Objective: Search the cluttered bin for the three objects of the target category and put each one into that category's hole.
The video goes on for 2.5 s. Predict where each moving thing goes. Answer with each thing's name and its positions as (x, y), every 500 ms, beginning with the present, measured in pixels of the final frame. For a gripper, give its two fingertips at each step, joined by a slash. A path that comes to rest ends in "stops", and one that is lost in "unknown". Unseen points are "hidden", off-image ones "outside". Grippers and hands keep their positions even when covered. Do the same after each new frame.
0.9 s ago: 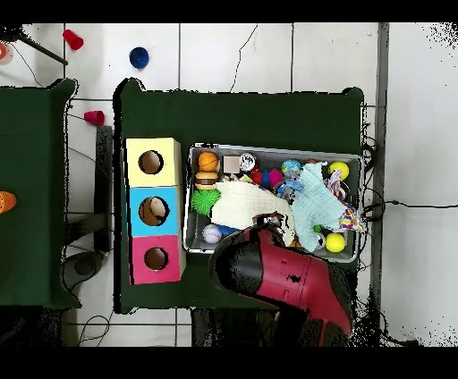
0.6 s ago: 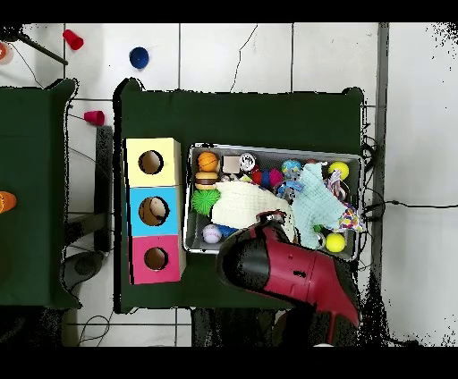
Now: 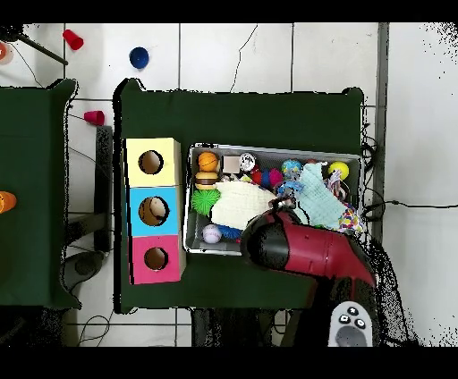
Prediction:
robot gripper: (270, 208)/(293, 208) (277, 198)/(299, 198) (278, 193)/(300, 194) (279, 189)/(299, 190) (279, 187)/(294, 188) (275, 187)/(288, 188)

